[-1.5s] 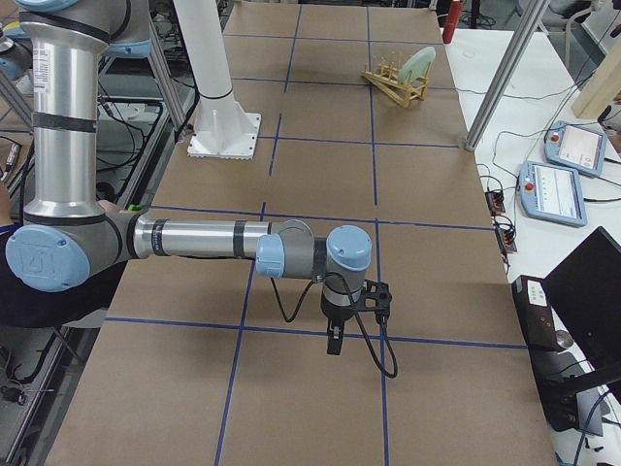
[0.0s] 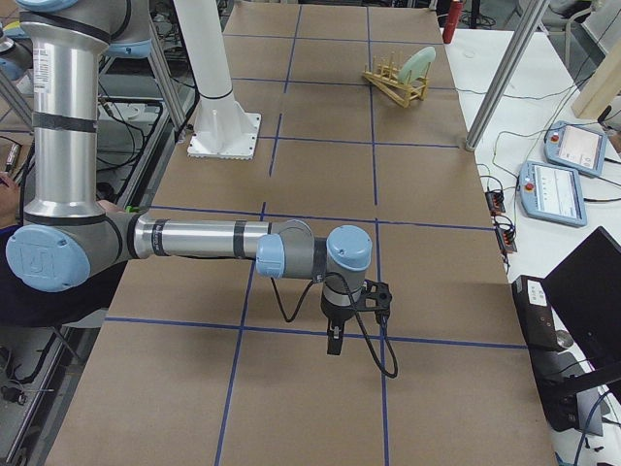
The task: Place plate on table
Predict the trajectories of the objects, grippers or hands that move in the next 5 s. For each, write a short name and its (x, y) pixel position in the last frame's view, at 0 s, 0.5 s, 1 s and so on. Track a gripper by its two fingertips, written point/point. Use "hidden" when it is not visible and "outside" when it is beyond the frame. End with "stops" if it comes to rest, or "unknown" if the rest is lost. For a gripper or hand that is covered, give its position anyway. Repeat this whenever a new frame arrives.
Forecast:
pale green plate: (416, 65) (416, 65) (416, 65) (416, 65) (417, 64) (421, 53) (425, 42) (421, 23) (401, 27) (383, 34) (371, 58)
right gripper: outside (407, 23)/(417, 19) (412, 42)/(424, 35) (416, 49)/(425, 44) (419, 52)/(425, 50) (423, 40)/(428, 38) (428, 28)/(432, 26) (424, 9)/(428, 7) (404, 16)/(407, 14) (384, 28)/(387, 25) (365, 62)/(368, 59)

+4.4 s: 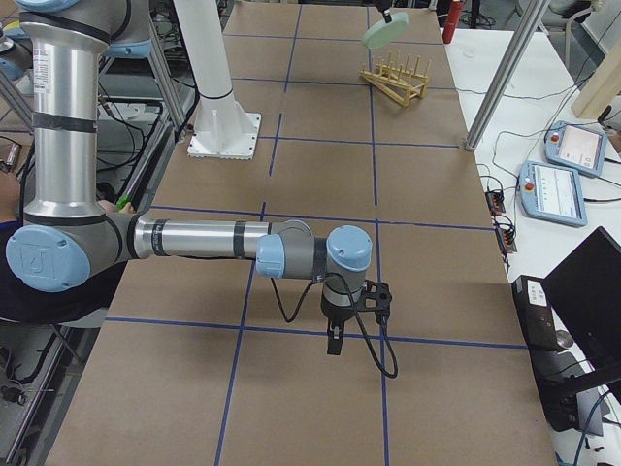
pale green plate: (385, 30) (374, 54) (363, 76) (357, 90) (352, 104) (350, 110) stops
right gripper: (387, 22)/(390, 19) (368, 56)/(371, 53) (349, 86)/(351, 83) (341, 97)/(345, 91) (337, 105)/(344, 94) outside outside outside outside outside outside

